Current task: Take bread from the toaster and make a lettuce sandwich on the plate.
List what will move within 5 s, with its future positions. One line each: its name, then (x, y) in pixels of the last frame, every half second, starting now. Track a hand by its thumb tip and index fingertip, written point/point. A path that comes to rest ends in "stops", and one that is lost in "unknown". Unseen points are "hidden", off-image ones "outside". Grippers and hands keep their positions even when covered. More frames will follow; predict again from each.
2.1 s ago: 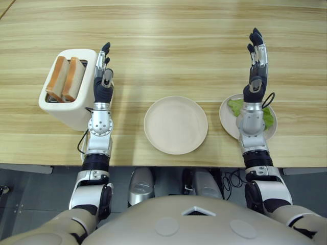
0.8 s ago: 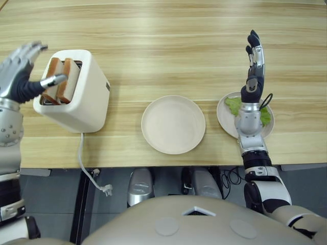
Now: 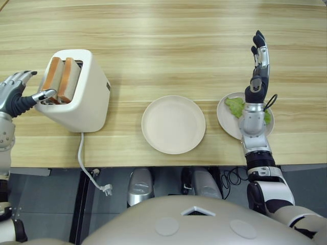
slice of white bread: (55, 83) (54, 81) (51, 77) (47, 70) (33, 16) (84, 53) (135, 90) (174, 119) (172, 117) (178, 121) (178, 121)
left robot hand: (56, 92)/(37, 72) (55, 91)/(39, 68) (52, 84)/(38, 61) (45, 68)/(32, 53) (15, 5)/(5, 0) (70, 42)/(62, 36) (126, 79)/(119, 71) (169, 109)/(165, 99) (166, 105)/(163, 93) (166, 95)/(160, 70) (158, 81)/(148, 41)
right robot hand: (256, 80)/(258, 31) (256, 81)/(258, 32) (255, 81)/(257, 33) (253, 81)/(255, 33) (249, 79)/(251, 31) (272, 71)/(273, 20) (294, 64)/(296, 10) (305, 62)/(307, 6) (276, 79)/(277, 29) (262, 91)/(263, 53) (246, 119)/(249, 95)

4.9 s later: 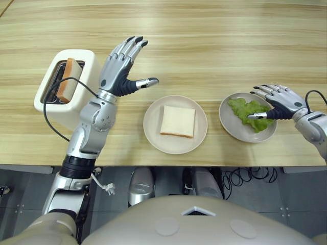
slice of white bread: (178, 121) (178, 121) (178, 121) (178, 121) (178, 121) (178, 121) (177, 121) (173, 125) (169, 131) (169, 133) (169, 136)
green lettuce leaf: (252, 113) (251, 114) (255, 114) (254, 113) (250, 105) (219, 86) (182, 100) (176, 117) (172, 122) stops
large beige plate: (175, 125) (175, 125) (175, 125) (175, 125) (175, 125) (175, 125) (175, 124) (172, 127) (169, 132) (169, 133) (169, 135)
left robot hand: (158, 81)/(148, 42) (161, 81)/(151, 36) (159, 80)/(150, 28) (158, 81)/(148, 28) (155, 79)/(143, 24) (147, 75)/(133, 22) (142, 71)/(126, 18) (137, 68)/(120, 18) (125, 70)/(108, 30) (101, 78)/(83, 50) (78, 86)/(58, 70)
right robot hand: (247, 117)/(250, 92) (241, 130)/(246, 107) (254, 119)/(249, 106) (253, 117)/(248, 106) (251, 107)/(248, 99) (221, 90)/(215, 81) (184, 106)/(177, 99) (178, 125)/(170, 119) (177, 131)/(169, 116) (181, 128)/(173, 99) (185, 126)/(177, 82)

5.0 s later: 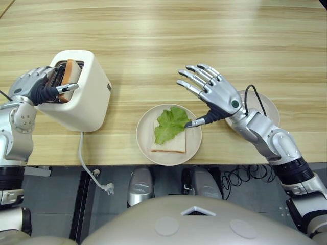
slice of white bread: (71, 82) (67, 78) (63, 74) (56, 63) (63, 42) (125, 69) (159, 107) (168, 126) stops
left robot hand: (78, 86)/(58, 70) (69, 77)/(53, 65) (59, 69)/(48, 61) (53, 50)/(43, 41) (57, 25)/(49, 14) (119, 50)/(117, 42) (156, 89)/(154, 84) (165, 111)/(163, 107) (166, 110)/(163, 105) (165, 110)/(162, 105) (158, 109)/(155, 98)
right robot hand: (185, 126)/(177, 82) (185, 125)/(178, 82) (185, 125)/(178, 82) (185, 125)/(179, 82) (185, 124)/(180, 82) (210, 90)/(217, 46) (221, 86)/(226, 38) (207, 123)/(195, 78) (194, 158)/(174, 125) (184, 159)/(168, 131) (186, 149)/(170, 117)

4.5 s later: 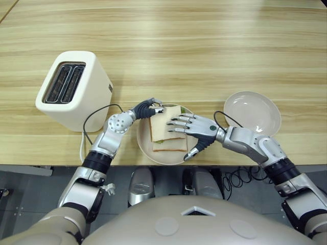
slice of white bread: (170, 136) (169, 137) (169, 139) (169, 141) (169, 141) (168, 139) (167, 119) (166, 97) (167, 82) stops
slice of white bread: (167, 124) (167, 125) (166, 126) (166, 127) (167, 127) (166, 127) (166, 105) (163, 85) (165, 68) stops
green lettuce leaf: (172, 125) (172, 126) (172, 127) (173, 128) (173, 128) (172, 127) (172, 108) (171, 88) (171, 72) stops
large beige plate: (170, 134) (169, 135) (169, 136) (169, 138) (170, 138) (169, 135) (169, 113) (167, 92) (168, 76) stops
left robot hand: (165, 110)/(162, 105) (158, 109)/(155, 98) (152, 109)/(148, 91) (141, 125)/(143, 111) (126, 176)/(133, 170) (138, 168)/(143, 166) (146, 147)/(151, 143) (153, 122)/(155, 119) (161, 99)/(162, 95) (149, 75)/(141, 67) (120, 75)/(113, 38)
right robot hand: (184, 159)/(168, 131) (186, 149)/(170, 117) (188, 139)/(173, 103) (193, 133)/(181, 99) (213, 177)/(202, 169) (200, 162)/(193, 156) (195, 146)/(188, 141) (190, 114)/(187, 109) (182, 94)/(180, 88) (214, 73)/(214, 53) (239, 94)/(245, 17)

